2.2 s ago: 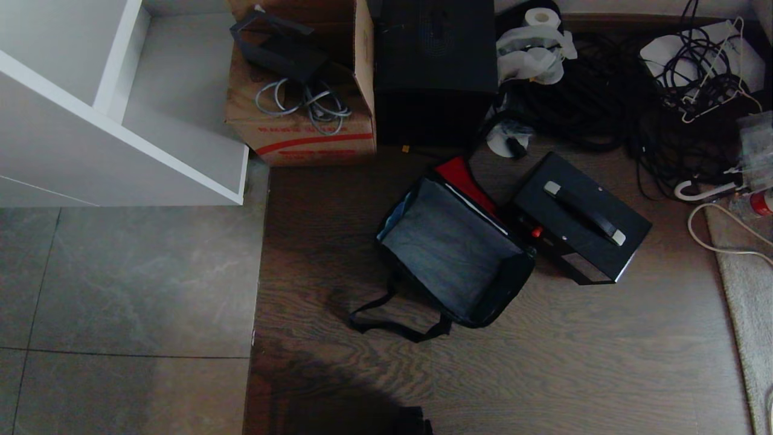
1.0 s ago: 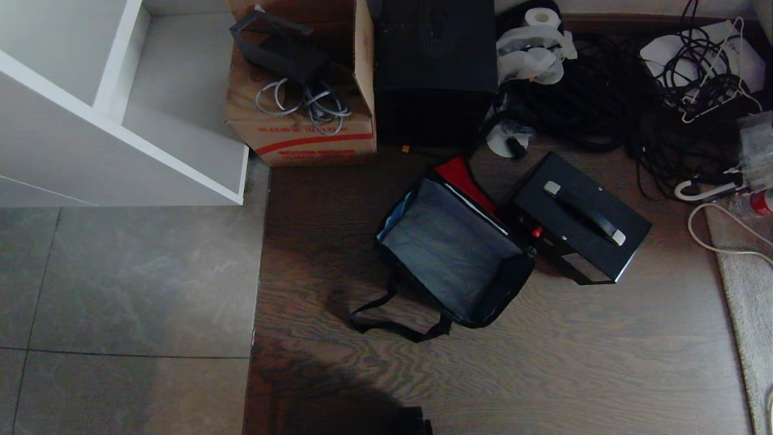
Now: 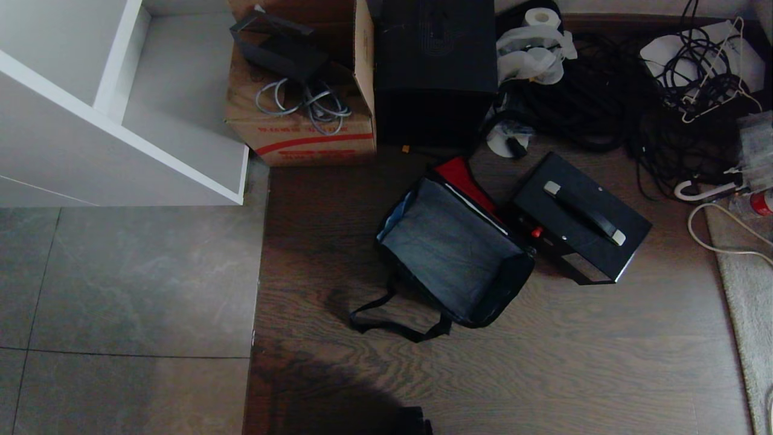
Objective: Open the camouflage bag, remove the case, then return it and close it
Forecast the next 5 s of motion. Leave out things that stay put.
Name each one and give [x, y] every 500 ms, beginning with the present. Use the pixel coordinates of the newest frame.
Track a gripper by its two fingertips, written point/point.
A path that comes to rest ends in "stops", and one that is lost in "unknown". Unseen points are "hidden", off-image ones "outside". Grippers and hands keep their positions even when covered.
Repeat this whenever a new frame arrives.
robot's right gripper: outside outside outside outside outside outside outside outside [751, 383]/[752, 383] [596, 225]/[597, 225] [536, 212]/[552, 212]

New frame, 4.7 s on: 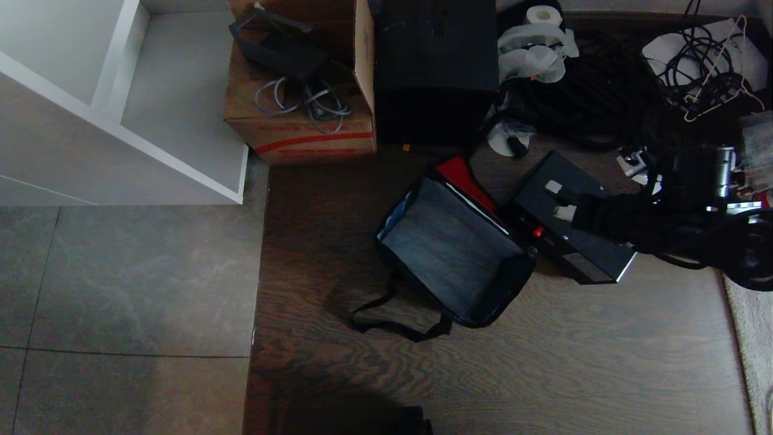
robot's right gripper: [560, 201]/[561, 201] [535, 227]/[561, 220] [575, 226]/[620, 203] [576, 192]/[626, 165] [589, 201]/[641, 173] [593, 209]/[644, 180] [596, 209]/[650, 179] [591, 214]/[643, 185] [589, 210]/[641, 182] [600, 200]/[654, 176] [619, 188]/[674, 166]

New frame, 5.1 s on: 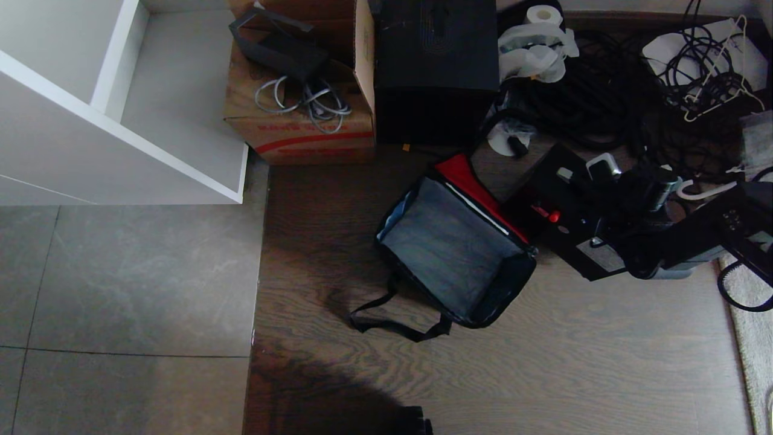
black case with handle: [580, 211] [581, 214] [585, 218] [589, 209] [600, 193] [603, 188] [591, 195] [577, 202] [530, 211] [498, 223] [475, 233]
robot's right gripper: [620, 187]/[675, 165] [624, 192]/[658, 177] [634, 189]/[640, 186] [636, 172]/[641, 170] [654, 153]/[661, 150] [677, 142]/[685, 138] [670, 131]/[679, 127] [634, 148]/[643, 143] [576, 161]/[586, 157] [529, 174]/[538, 170] [511, 189]/[519, 185]

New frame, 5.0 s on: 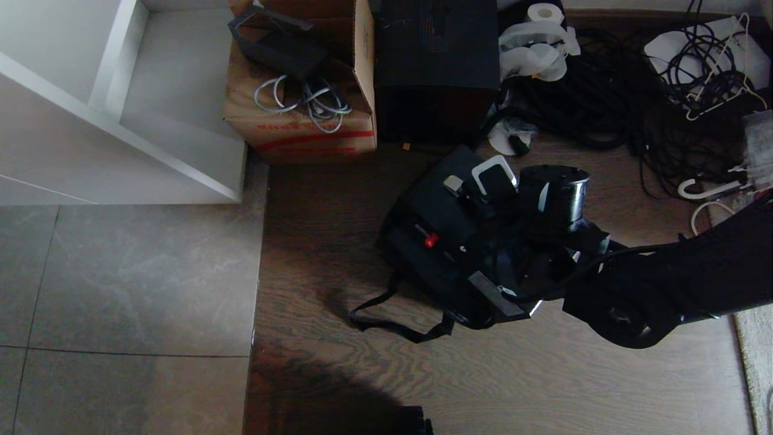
black case with handle: [475, 233] [467, 232] [460, 232] [454, 232] [451, 234] [450, 239] [448, 244] [447, 249] [446, 256] stops
robot's right gripper: [511, 189]/[519, 185] [499, 188]/[508, 184] [484, 185]/[493, 180] [477, 190]/[486, 185] [473, 192]/[482, 188] [470, 199]/[478, 195] [460, 208]/[468, 203] [455, 214]/[463, 210] [452, 222]/[460, 218] [437, 257]/[465, 237] [468, 255]/[492, 239]

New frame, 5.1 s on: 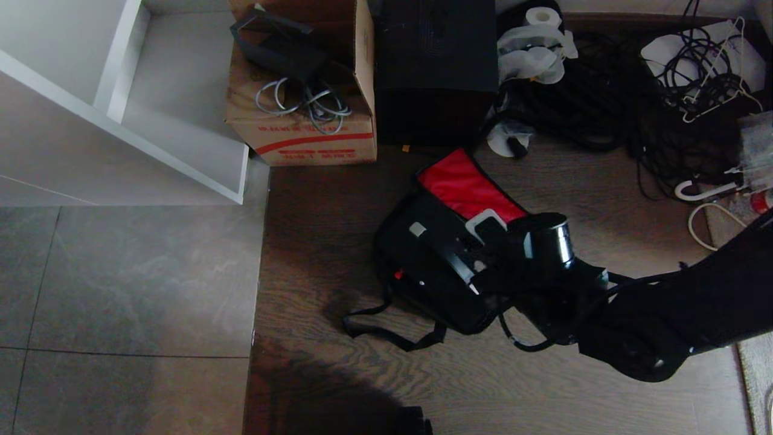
camouflage bag with red lining: [454, 247] [454, 247] [454, 247] [454, 247] [454, 247] [454, 247] [454, 247] [454, 247] [456, 248] [461, 243] [472, 233]
robot's right gripper: [478, 253]/[499, 239] [545, 254]/[546, 254] [547, 244]/[556, 248] [537, 229]/[562, 249] [521, 219]/[543, 248] [507, 211]/[528, 241] [510, 212]/[524, 233] [525, 216]/[526, 218] [543, 221]/[544, 222] [548, 193]/[549, 193] [550, 184]/[552, 185]

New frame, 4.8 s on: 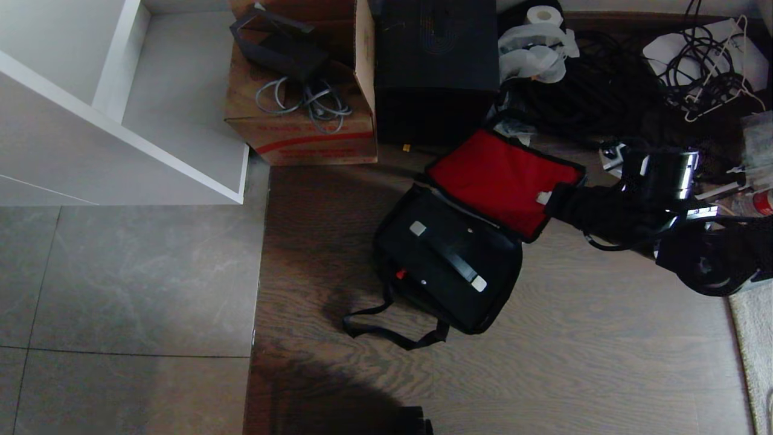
camouflage bag with red lining: [467, 236] [474, 233] [460, 244] stops
robot's right gripper: [549, 181]/[550, 182] [550, 215]/[552, 215] [503, 266]/[523, 261] [476, 333]/[510, 315] [470, 294]/[510, 290] [463, 300]/[507, 306] [445, 285]/[486, 300] [437, 277]/[476, 295] [439, 287]/[479, 304] [435, 276]/[474, 293] [447, 278]/[469, 287]

